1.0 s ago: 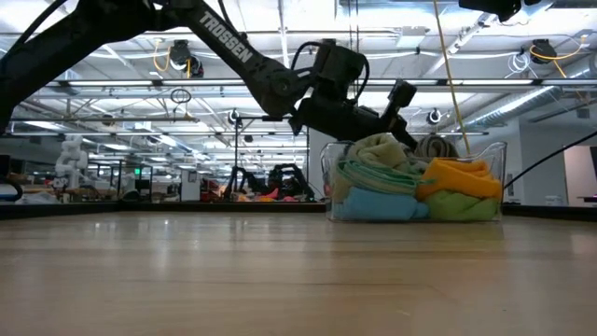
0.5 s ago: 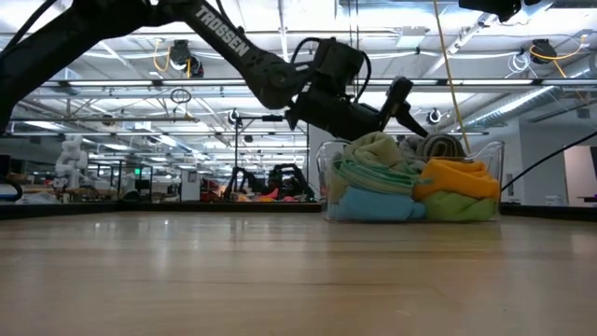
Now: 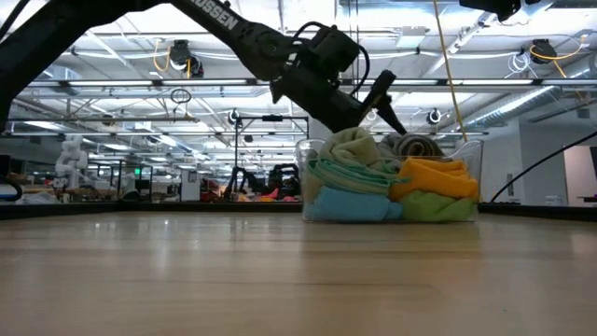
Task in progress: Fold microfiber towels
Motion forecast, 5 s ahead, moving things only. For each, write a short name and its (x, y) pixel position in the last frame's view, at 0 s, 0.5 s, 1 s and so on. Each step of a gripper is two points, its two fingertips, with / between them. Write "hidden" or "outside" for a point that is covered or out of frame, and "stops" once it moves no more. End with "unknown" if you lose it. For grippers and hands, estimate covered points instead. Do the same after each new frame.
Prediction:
clear plastic bin: (390, 181) (376, 181) stops
robot's left gripper: (386, 170)/(412, 139) (355, 151)/(382, 123) (310, 75)/(326, 63) (281, 44)/(284, 41) (276, 49)/(277, 48) (278, 40)/(279, 38) (279, 34)/(280, 33) (234, 67)/(235, 66) (225, 98)/(226, 98) (230, 103)/(230, 103) (211, 104)/(211, 103)
robot's right gripper: outside/(458, 2) outside/(458, 2) outside/(458, 12) (397, 78)/(397, 78) (366, 135)/(366, 135) (355, 151)/(355, 151) (376, 86)/(376, 86) (412, 77)/(412, 77) (434, 88)/(434, 88) (450, 84)/(450, 84) (459, 90)/(459, 90)

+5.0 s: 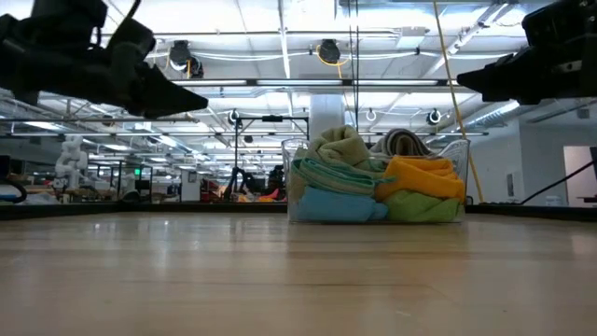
robot's left gripper: (211, 104)/(211, 103) (185, 93)/(185, 92) (180, 88)/(179, 87) (159, 84)/(157, 83) (136, 70)/(134, 69) (133, 75)/(131, 74) stops
robot's right gripper: (459, 90)/(459, 90) (466, 78)/(466, 78) (467, 92)/(467, 92) (465, 80)/(465, 80) stops

